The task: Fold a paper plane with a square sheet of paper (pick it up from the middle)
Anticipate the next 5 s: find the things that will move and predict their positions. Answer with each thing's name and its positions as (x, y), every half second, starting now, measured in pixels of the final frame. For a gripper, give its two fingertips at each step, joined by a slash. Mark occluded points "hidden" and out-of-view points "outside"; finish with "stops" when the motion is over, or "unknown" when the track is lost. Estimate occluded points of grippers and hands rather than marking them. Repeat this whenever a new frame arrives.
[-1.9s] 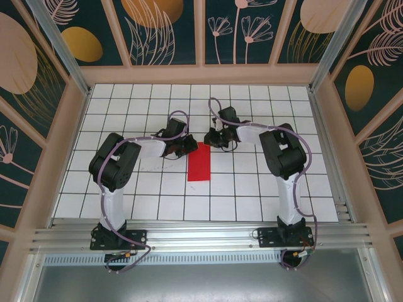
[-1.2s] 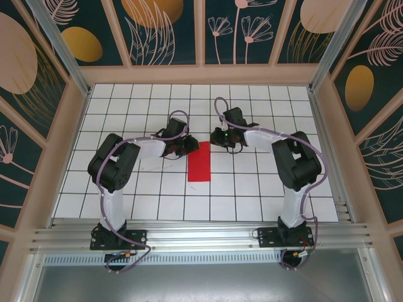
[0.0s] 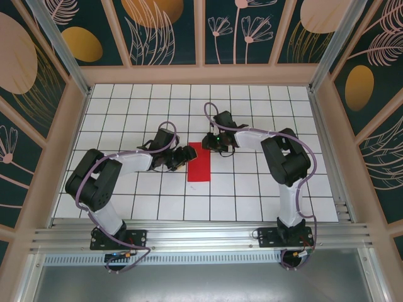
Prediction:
robot's left gripper: (185, 163)/(195, 157) (188, 171)/(197, 164) (191, 171)/(194, 168) (191, 169)/(193, 168) (192, 168)/(195, 166) (196, 165)/(199, 162) (197, 165)/(200, 161) (196, 166)/(198, 164) stops
robot's right gripper: (204, 146)/(208, 147) (204, 146)/(208, 148) (204, 146)/(208, 147) (206, 158)/(208, 158) (207, 167)/(208, 168) (206, 167)/(208, 167) (206, 167)/(207, 167) (205, 166)/(208, 166) (201, 162)/(205, 163) (200, 166)/(204, 167) (199, 168)/(202, 168)

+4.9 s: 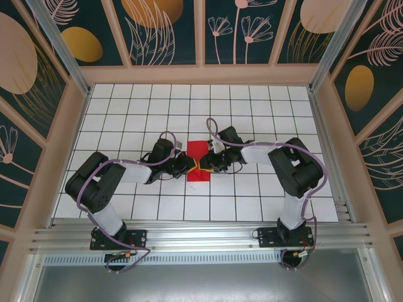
robot's left gripper: (196, 165)/(197, 165) (196, 165)/(197, 164) (198, 161)/(200, 159) (200, 160)/(202, 158) (201, 160)/(203, 158) (201, 161)/(203, 159) (201, 162)/(203, 160) stops
robot's right gripper: (199, 168)/(203, 169) (200, 167)/(201, 167) (205, 164)/(206, 165) (206, 163)/(207, 163) stops

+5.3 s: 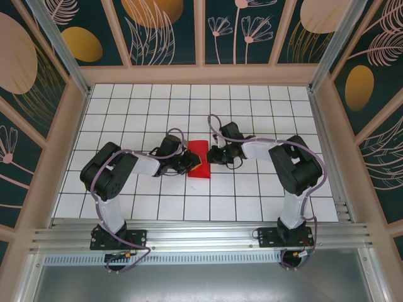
robot's right gripper: (208, 160)/(210, 161) (206, 159)/(208, 160) (205, 170)/(207, 170) (207, 172)/(209, 172) (205, 174)/(207, 174) (203, 169)/(205, 169) (204, 175)/(206, 174) (205, 175)/(207, 175) (205, 176)/(207, 176) (206, 177)/(208, 177) (208, 179)/(210, 179)

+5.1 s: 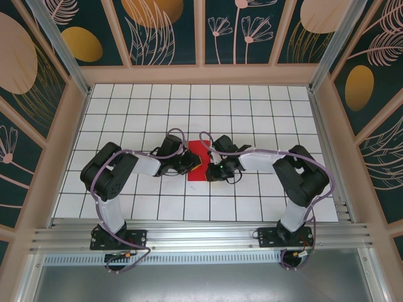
robot's left gripper: (199, 164)/(201, 163) (199, 164)/(201, 163) (199, 164)/(201, 162) (202, 166)/(204, 164) (204, 170)/(205, 169) (201, 166)/(202, 165) (194, 160)/(197, 159) (186, 151)/(189, 150) (173, 140)/(181, 136) (157, 158)/(174, 149) (159, 159)/(175, 150)
robot's right gripper: (208, 179)/(210, 179) (207, 172)/(208, 172) (208, 177)/(210, 177) (208, 177)/(210, 177) (209, 177)/(210, 177) (209, 177)/(210, 177) (208, 177)/(210, 177) (208, 177)/(209, 176) (200, 161)/(205, 161) (196, 147)/(205, 146) (195, 159)/(203, 159)

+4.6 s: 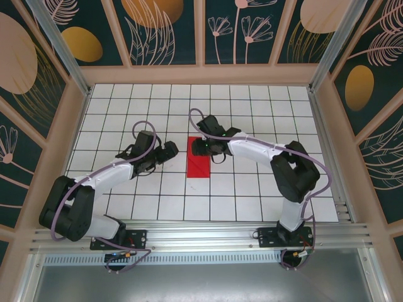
red folded paper: (198, 157) (198, 158) (198, 157) (198, 157) (198, 157) (197, 157) (197, 158) (194, 158) (177, 149) (153, 137) (161, 142)
robot's left gripper: (157, 159)/(174, 150) (160, 159)/(176, 150) (176, 158)/(185, 152) (185, 158)/(193, 152) (186, 159)/(195, 152) (188, 157)/(196, 151) (190, 156)/(195, 153) (192, 156)/(192, 156) (176, 139)/(176, 139) (156, 132)/(157, 132) (171, 140)/(172, 140)
robot's right gripper: (195, 150)/(204, 149) (195, 160)/(203, 160) (197, 159)/(205, 160) (198, 158)/(205, 160) (199, 159)/(205, 160) (199, 159)/(204, 161) (200, 161)/(203, 162) (203, 162)/(204, 162) (218, 134)/(231, 138) (231, 142)/(247, 148) (237, 141)/(252, 148)

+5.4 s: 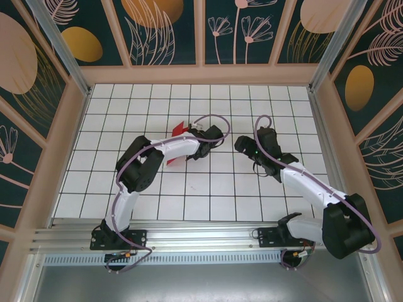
red folded paper: (179, 143) (181, 147) (181, 148) (186, 152) (199, 161) (206, 166) stops
robot's left gripper: (182, 145)/(185, 145) (193, 134)/(204, 135) (162, 153)/(168, 149) (155, 154)/(163, 149) (167, 155)/(175, 150) (193, 161)/(197, 160) (203, 157)/(207, 156) (198, 159)/(202, 157) stops
robot's right gripper: (240, 142)/(255, 150) (238, 144)/(252, 151) (192, 143)/(199, 144) (176, 145)/(183, 145) (200, 162)/(207, 162) (215, 155)/(226, 159) (220, 155)/(228, 159) (214, 163)/(223, 168) (207, 176)/(215, 181) (206, 177)/(214, 183) (207, 180)/(211, 183)

